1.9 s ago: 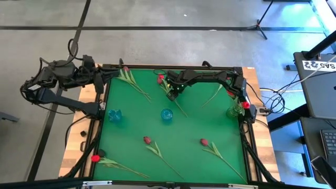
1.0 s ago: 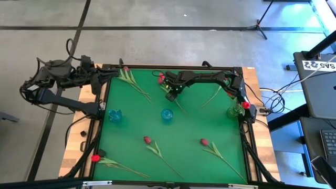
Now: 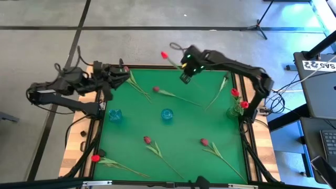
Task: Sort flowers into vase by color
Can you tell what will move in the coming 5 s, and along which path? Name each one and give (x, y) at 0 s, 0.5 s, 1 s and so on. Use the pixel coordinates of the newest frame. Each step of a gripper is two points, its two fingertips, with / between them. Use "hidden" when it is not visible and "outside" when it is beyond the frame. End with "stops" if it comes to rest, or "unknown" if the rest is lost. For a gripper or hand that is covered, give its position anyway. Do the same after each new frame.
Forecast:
red tulip: (179, 68) (210, 69) (241, 69) (254, 68) (238, 50) (213, 50) (210, 51) (208, 53) (200, 50) (203, 56) (208, 61)
robot's left gripper: (130, 74)/(131, 77) (144, 79)/(145, 81) (150, 81)/(150, 82) (186, 85)/(186, 88) (206, 81)/(207, 85) (204, 73)/(205, 76) (203, 74)/(203, 79) (201, 74)/(200, 80) (201, 70)/(201, 74) (201, 76)/(200, 76) (201, 81)/(201, 81)
robot's right gripper: (184, 73)/(184, 73) (203, 59)/(203, 59) (235, 75)/(235, 75) (244, 80)/(244, 80) (230, 65)/(230, 65) (209, 65)/(209, 65) (205, 64)/(205, 64) (206, 67)/(206, 67) (198, 64)/(198, 64) (200, 67)/(199, 64) (202, 63)/(201, 61)

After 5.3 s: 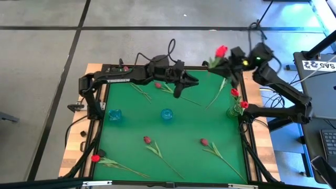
red tulip: (214, 64) (253, 71) (257, 72) (261, 74) (263, 77) (255, 85) (248, 93) (244, 97) stops
robot's left gripper: (198, 81)/(198, 84) (195, 95)/(195, 100) (195, 87)/(195, 91) (193, 87)/(193, 91) (187, 89)/(187, 92) (187, 89)/(187, 92) (187, 89)/(187, 92) (184, 88)/(185, 91) (175, 88)/(176, 93) (150, 115)/(154, 118) (129, 149)/(135, 148)
robot's right gripper: (209, 70)/(209, 70) (246, 73)/(246, 72) (266, 65)/(266, 65) (272, 65)/(273, 65) (261, 72)/(261, 72) (252, 82)/(252, 82) (247, 87)/(248, 86) (245, 96)/(248, 93) (253, 86)/(261, 80) (263, 55)/(271, 47) (253, 43)/(258, 34)

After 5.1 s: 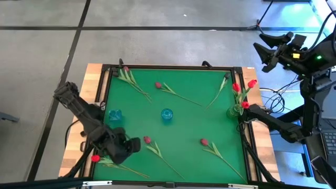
red tulip: (115, 165) (115, 165) (115, 165) (115, 165) (115, 164) (131, 146) (151, 118) (164, 89) (171, 86) (175, 86) (175, 86)
black tulip: (118, 164) (118, 164) (118, 164) (118, 164) (118, 163) (124, 160) (129, 159) stops
robot's left gripper: (125, 153)/(132, 152) (117, 169)/(124, 170) (101, 169)/(105, 174) (107, 157)/(108, 163) (112, 157)/(112, 160) (128, 149)/(128, 149) (151, 118)/(151, 118) (161, 85)/(161, 85) (168, 85)/(169, 86) (161, 74)/(163, 78) (150, 62)/(152, 66)
robot's right gripper: (253, 42)/(258, 34) (252, 43)/(257, 34) (251, 39)/(257, 31) (251, 40)/(256, 32) (251, 39)/(257, 32) (250, 40)/(255, 33) (247, 44)/(251, 37) (237, 44)/(241, 38) (211, 48)/(215, 40) (194, 56)/(197, 48) (192, 67)/(194, 60)

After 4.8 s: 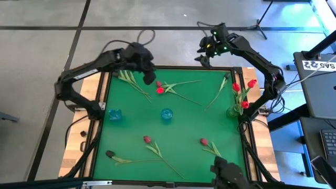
robot's left gripper: (154, 65)/(156, 69) (143, 65)/(146, 69) (137, 72)/(141, 76) (135, 79)/(139, 82) (132, 80)/(137, 83) (133, 79)/(137, 81) (138, 81)/(142, 84) (135, 82)/(140, 85) (131, 85)/(135, 89) stops
robot's right gripper: (195, 59)/(197, 52) (191, 68)/(193, 62) (209, 46)/(215, 43) (201, 58)/(205, 55) (192, 74)/(193, 67) (197, 84)/(198, 74) (207, 101)/(208, 90) (203, 109)/(205, 99) (196, 114)/(197, 106) (195, 104)/(198, 95) (196, 89)/(198, 80)

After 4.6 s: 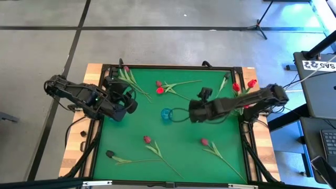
red tulip: (175, 86) (175, 86) (175, 86) (175, 86) (175, 86) (175, 86) (175, 86) (176, 85) (180, 83) (182, 109) (180, 137)
robot's left gripper: (130, 85)/(134, 89) (130, 83)/(134, 86) (129, 79)/(134, 81) (130, 71)/(135, 74) (160, 72)/(164, 75) (171, 76)/(175, 81) (171, 83)/(173, 87) (172, 87)/(173, 88) (175, 78)/(175, 78) (175, 112)/(175, 112) (177, 140)/(177, 140)
robot's right gripper: (195, 105)/(198, 96) (195, 84)/(197, 76) (207, 60)/(208, 58) (208, 60)/(210, 60) (205, 66)/(207, 62) (212, 67)/(216, 62) (217, 69)/(220, 64) (217, 68)/(221, 63) (220, 62)/(224, 55) (237, 50)/(238, 40) (236, 60)/(234, 53)

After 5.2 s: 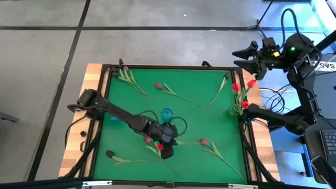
red tulip: (180, 144) (179, 144) (178, 143) (178, 143) (178, 143) (178, 143) (178, 143) (178, 143) (178, 144) (179, 141) (188, 127)
robot's left gripper: (177, 144)/(177, 144) (176, 138)/(177, 141) (173, 135)/(175, 140) (161, 114)/(164, 119) (161, 111)/(164, 117) (151, 110)/(155, 116) (142, 107)/(145, 112) (140, 106)/(143, 111) (139, 105)/(143, 110) (140, 103)/(144, 109) (144, 101)/(148, 107)
robot's right gripper: (235, 62)/(233, 55) (235, 71)/(232, 62) (218, 79)/(213, 71) (206, 114)/(201, 104) (210, 142)/(207, 127) (188, 147)/(184, 136) (178, 151)/(175, 143) (175, 147)/(173, 139) (177, 147)/(175, 140) (177, 144)/(177, 144) (179, 131)/(179, 131)

